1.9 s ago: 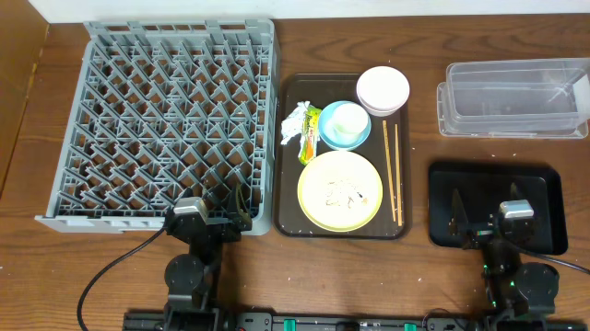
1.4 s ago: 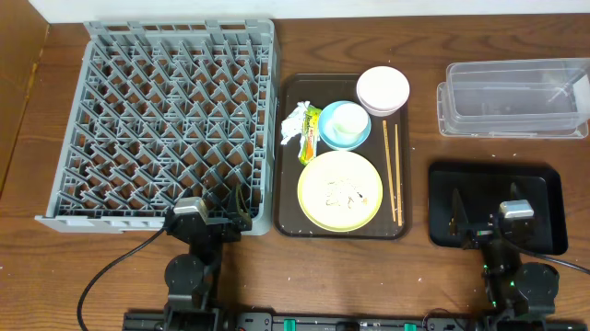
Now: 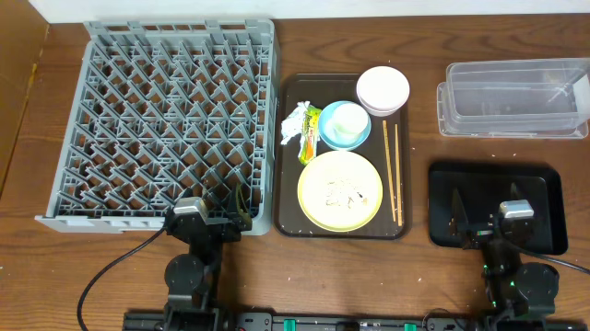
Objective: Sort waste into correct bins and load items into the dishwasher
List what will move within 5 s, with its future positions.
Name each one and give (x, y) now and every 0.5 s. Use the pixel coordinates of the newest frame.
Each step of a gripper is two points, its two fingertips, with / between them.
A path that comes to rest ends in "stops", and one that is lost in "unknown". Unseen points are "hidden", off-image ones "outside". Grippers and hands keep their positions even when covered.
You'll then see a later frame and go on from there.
left gripper: (179, 187)/(239, 185) (206, 188)/(251, 189) (250, 192)/(273, 201) (248, 195)/(268, 209) (250, 177)/(261, 200) (292, 142)/(305, 172) (328, 131)/(358, 152) (333, 121)/(367, 145) (337, 112)/(376, 139) (336, 115)/(368, 143) (338, 114)/(367, 139)

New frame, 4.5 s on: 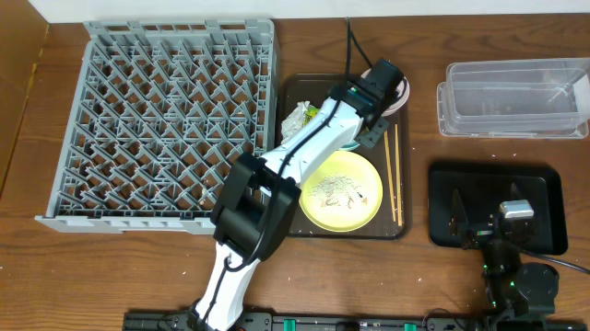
white cup: hidden hidden (336, 86) (272, 64) (219, 66) (218, 86) (209, 93) (200, 100) (202, 103) (203, 107) (202, 110)
left gripper: (336, 115)/(368, 143) (338, 114)/(367, 139) (326, 91)/(352, 107) (262, 50)/(263, 74) (212, 49)/(203, 79) (206, 70)/(201, 99) (194, 78)/(189, 109) (181, 86)/(177, 120) (192, 74)/(198, 99) (201, 74)/(217, 88) (206, 87)/(230, 90)

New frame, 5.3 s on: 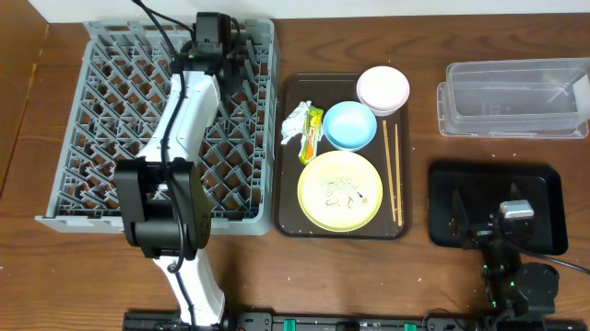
light blue bowl: (349, 126) (349, 126) (349, 126) (349, 126) hidden hidden hidden hidden (348, 126) (348, 121) (348, 101)
left gripper: (207, 88)/(232, 91) (192, 88)/(216, 92) (175, 77)/(199, 81) (295, 114)/(315, 123) (346, 131)/(364, 142) (352, 134)/(368, 146) (357, 137)/(373, 149) (360, 139)/(372, 149) (361, 132)/(371, 139) (360, 111)/(369, 113) (354, 89)/(361, 89)

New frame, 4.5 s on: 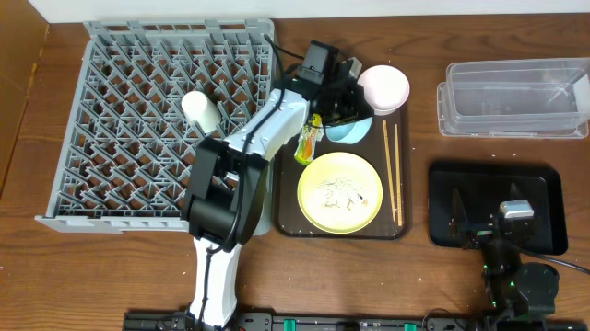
light blue bowl: (348, 121) (348, 101) (347, 82) (322, 38) (240, 36) (212, 41) (209, 42) (206, 42) (200, 49) (194, 55) (187, 62)
left gripper: (360, 111)/(369, 113) (354, 89)/(361, 89) (348, 67)/(354, 64) (314, 24)/(320, 19) (226, 17)/(231, 12) (198, 24)/(204, 19) (198, 29)/(204, 24) (198, 33)/(205, 28) (196, 40)/(207, 37) (194, 48)/(209, 45) (188, 53)/(208, 51)

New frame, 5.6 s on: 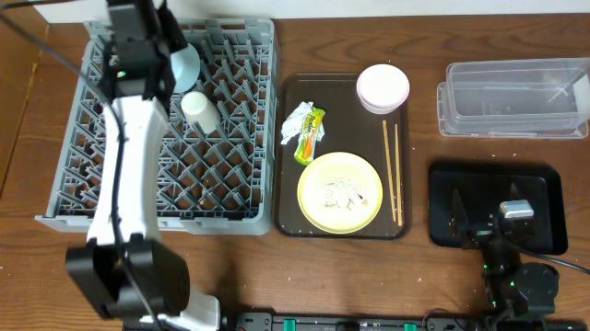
pale pink bowl: (383, 88) (383, 88) (383, 88) (383, 88) (383, 88) (383, 88) (383, 88) (383, 88) (378, 90) (359, 93) (349, 78)
left gripper: (168, 51)/(186, 47) (177, 76)/(193, 68) (183, 74)/(199, 63) (180, 66)/(196, 56) (181, 66)/(196, 56) (278, 87)/(295, 89) (376, 109)/(395, 121) (386, 114)/(402, 131) (386, 112)/(396, 122) (375, 109)/(384, 118) (360, 76)/(371, 72)

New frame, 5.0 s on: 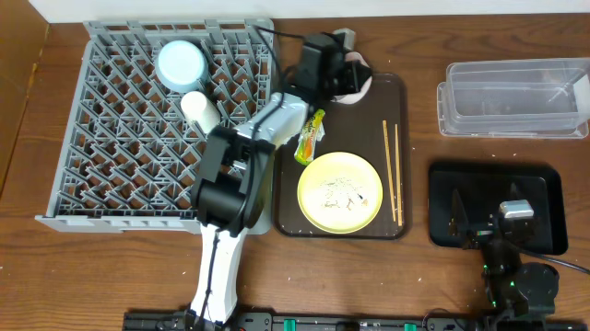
pale pink bowl: (349, 78) (333, 79) (332, 61) (296, 32) (219, 36) (118, 63) (136, 100) (155, 96) (170, 97) (165, 123) (160, 150)
left gripper: (360, 76)/(371, 72) (341, 68)/(348, 63) (333, 48)/(340, 43) (288, 17)/(295, 12) (203, 22)/(209, 16) (95, 48)/(100, 41) (117, 86)/(123, 79) (139, 81)/(145, 74) (152, 84)/(159, 76) (134, 120)/(138, 103) (115, 155)/(116, 129)

